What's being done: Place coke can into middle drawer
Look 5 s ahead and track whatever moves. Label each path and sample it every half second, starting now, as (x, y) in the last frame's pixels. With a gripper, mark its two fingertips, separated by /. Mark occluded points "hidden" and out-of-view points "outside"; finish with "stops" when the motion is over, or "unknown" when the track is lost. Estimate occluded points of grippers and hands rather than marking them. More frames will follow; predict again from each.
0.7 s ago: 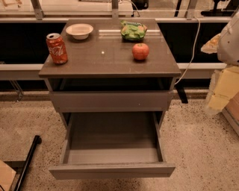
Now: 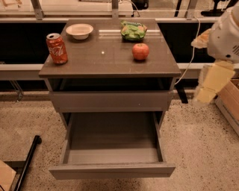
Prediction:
robot gripper with yellow taped fingers: (193, 44)/(198, 104) (169, 38)/(175, 91) (147, 30)/(153, 78) (159, 32)/(168, 79) (175, 37)/(187, 81) (194, 42)/(208, 86) (234, 37)/(238, 82) outside outside outside (201, 23)/(202, 91)

